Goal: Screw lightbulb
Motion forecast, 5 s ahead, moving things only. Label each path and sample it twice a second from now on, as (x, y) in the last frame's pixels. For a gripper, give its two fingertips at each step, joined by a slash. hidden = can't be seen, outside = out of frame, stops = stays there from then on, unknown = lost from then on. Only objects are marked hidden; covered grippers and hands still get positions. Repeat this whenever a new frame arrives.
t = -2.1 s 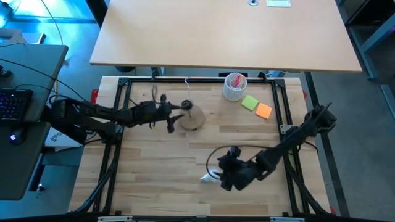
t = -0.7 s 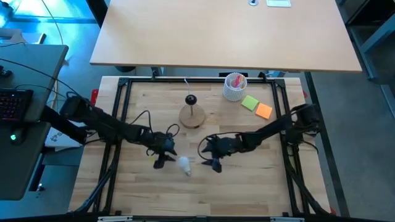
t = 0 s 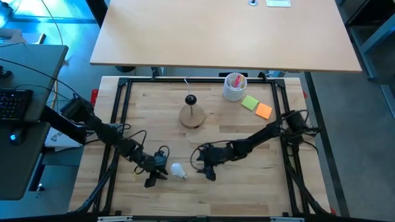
white lightbulb: (178, 171) (183, 163) (187, 156) (192, 155) (191, 156) (192, 162) (193, 168) (196, 169) (197, 161) (198, 153) (199, 152)
robot's left gripper: (168, 174)/(167, 178) (184, 154)/(185, 157) (179, 158)/(179, 160) (187, 142)/(187, 142) (184, 149)/(184, 149) (195, 145)/(195, 145) (181, 179)/(181, 179) (190, 167)/(190, 167) (193, 147)/(193, 147) (187, 152)/(187, 152) (190, 148)/(190, 155)
robot's right gripper: (196, 172)/(196, 161) (193, 166)/(194, 155) (197, 165)/(198, 154) (200, 162)/(202, 151) (201, 167)/(203, 156) (205, 167)/(207, 155) (198, 176)/(199, 163) (197, 174)/(198, 162) (197, 162)/(200, 151) (198, 156)/(203, 146) (200, 157)/(205, 148)

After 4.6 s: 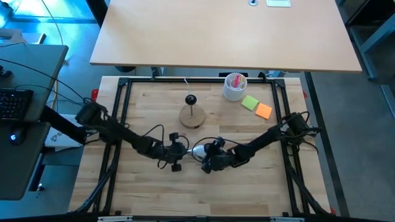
white lightbulb: (198, 152) (199, 152) (199, 153) (200, 154) (202, 155) (206, 154) (206, 154) (204, 156) (204, 157) (206, 134) (208, 111)
robot's left gripper: (189, 150)/(189, 151) (189, 148)/(189, 155) (192, 145)/(192, 152) (195, 149)/(195, 155) (196, 152)/(195, 155) (202, 150)/(201, 154) (204, 151)/(204, 155) (204, 152)/(204, 157) (204, 151)/(203, 158) (199, 140)/(199, 147) (186, 112)/(188, 117)
robot's right gripper: (198, 156)/(204, 146) (200, 157)/(205, 148) (200, 158)/(205, 148) (199, 159)/(204, 149) (199, 160)/(204, 149) (202, 159)/(208, 147) (200, 160)/(206, 147) (198, 162)/(203, 148) (198, 163)/(202, 150) (206, 154)/(210, 140) (205, 118)/(206, 106)

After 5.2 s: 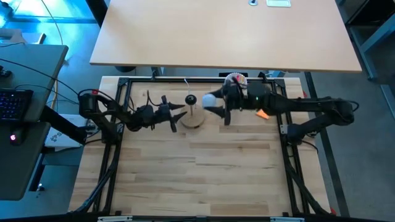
white lightbulb: (209, 102) (201, 105) (196, 102) (192, 102) (191, 97) (191, 93) stops
robot's left gripper: (185, 106)/(187, 112) (184, 103)/(186, 109) (189, 98)/(191, 109) (195, 98)/(196, 108) (196, 102)/(196, 107) (196, 104)/(197, 109) (196, 103)/(197, 109) (196, 101)/(197, 106) stops
robot's right gripper: (204, 106)/(205, 95) (197, 111)/(194, 100) (194, 109)/(191, 96) (188, 109)/(188, 98) (187, 97)/(189, 87) (187, 97)/(189, 87) (186, 101)/(187, 91) (185, 100)/(189, 91) (185, 97)/(191, 90) (184, 101)/(190, 92) (184, 102)/(190, 92)

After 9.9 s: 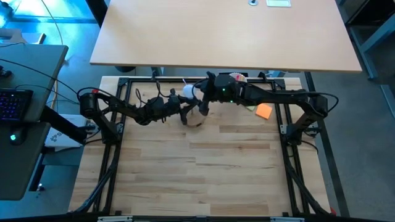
robot's right gripper: (189, 100)/(193, 88) (189, 98)/(192, 84) (189, 96)/(190, 82) (187, 98)/(187, 84) (185, 95)/(188, 83) (182, 95)/(189, 84) (180, 95)/(187, 82) (183, 93)/(188, 80) (188, 96)/(189, 83) (186, 96)/(189, 84) (185, 91)/(193, 83)

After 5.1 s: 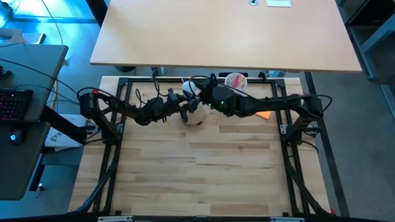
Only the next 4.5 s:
white lightbulb: (189, 88) (191, 88) (194, 102) (190, 108) (187, 112) (187, 113) (186, 114) (183, 116) stops
lamp with round wooden base and black socket: (192, 110) (192, 112) (188, 132) (188, 133) (187, 133) (187, 133) (188, 134) (186, 132) stops
robot's left gripper: (193, 96)/(195, 100) (195, 101)/(197, 106) (195, 123)/(192, 128) (195, 122)/(192, 128) (193, 125)/(189, 130) (195, 123)/(191, 128) (196, 122)/(193, 127) (192, 122)/(189, 127) stops
robot's right gripper: (183, 91)/(191, 84) (186, 91)/(192, 81) (194, 107)/(190, 96) (189, 116)/(184, 105) (190, 117)/(184, 107) (189, 120)/(183, 110) (188, 120)/(183, 110) (184, 124)/(180, 113) (182, 127)/(180, 115) (182, 123)/(181, 110)

